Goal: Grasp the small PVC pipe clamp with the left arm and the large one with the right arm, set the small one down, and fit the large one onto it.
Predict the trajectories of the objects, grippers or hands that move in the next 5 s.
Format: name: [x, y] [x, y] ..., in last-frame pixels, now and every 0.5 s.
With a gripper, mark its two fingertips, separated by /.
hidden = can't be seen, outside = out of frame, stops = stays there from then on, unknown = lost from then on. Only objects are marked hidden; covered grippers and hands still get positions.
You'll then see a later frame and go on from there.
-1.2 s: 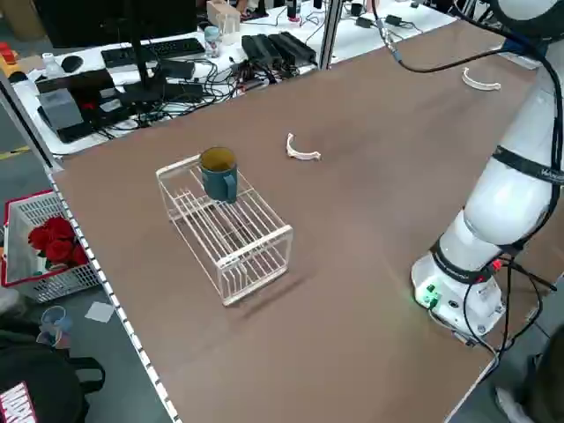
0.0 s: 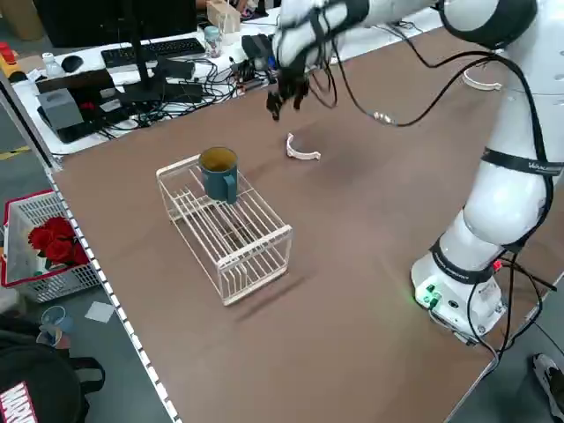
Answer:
small white PVC pipe clamp: [301, 150] [301, 150] [301, 150] [319, 137] [364, 105] [394, 99] [414, 109] [422, 113] stops
large white PVC pipe clamp: [479, 82] [479, 82] [479, 82] [479, 82] [479, 82] hidden hidden hidden hidden [457, 54] [424, 99]
left gripper: [276, 120]/[297, 109] [281, 134]/[296, 125] [285, 148]/[295, 141] [306, 143]/[312, 138] [352, 111]/[357, 105] [383, 104]/[388, 99] [404, 114]/[409, 109] [399, 102]/[406, 96] [377, 74]/[387, 67] [355, 47]/[368, 39] [312, 28]/[330, 20]
right gripper: outside outside outside outside [470, 85]/[475, 80] [470, 85]/[475, 80] [470, 85]/[475, 80] [463, 79]/[468, 74] [452, 68]/[458, 63] [441, 56]/[447, 52] [411, 101]/[416, 96]

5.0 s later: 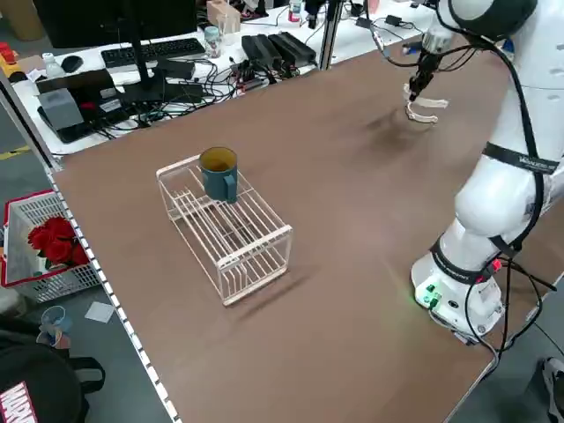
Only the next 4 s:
large white PVC pipe clamp: [424, 99] [420, 105] [417, 112] stops
right gripper: [411, 101]/[416, 96] [408, 107]/[414, 101] [406, 112]/[411, 107] [404, 112]/[411, 107] [403, 104]/[414, 99] outside outside outside outside

